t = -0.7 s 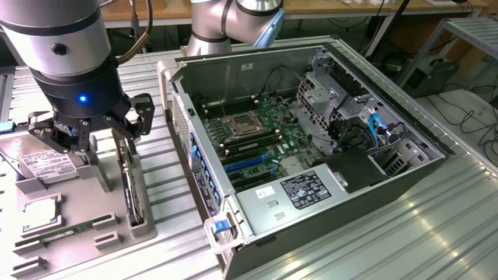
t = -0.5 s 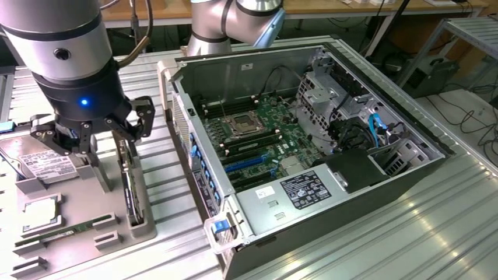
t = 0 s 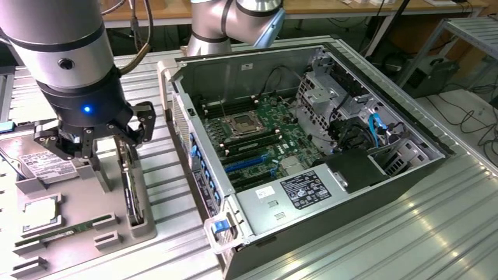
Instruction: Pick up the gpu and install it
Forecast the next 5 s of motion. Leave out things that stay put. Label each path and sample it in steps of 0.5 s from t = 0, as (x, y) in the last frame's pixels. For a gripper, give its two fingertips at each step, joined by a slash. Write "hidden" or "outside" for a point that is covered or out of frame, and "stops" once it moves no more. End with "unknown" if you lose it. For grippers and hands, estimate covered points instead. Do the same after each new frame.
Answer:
gripper: (134, 157)/(100, 166) (136, 163)/(102, 172) (137, 168)/(104, 177) (138, 171)/(106, 180) (139, 174)/(107, 183) (140, 177)/(109, 185) (141, 179)/(110, 188) (142, 181)/(111, 190) (143, 185)/(113, 192) (142, 188)/(116, 194) (142, 188)/(117, 194)

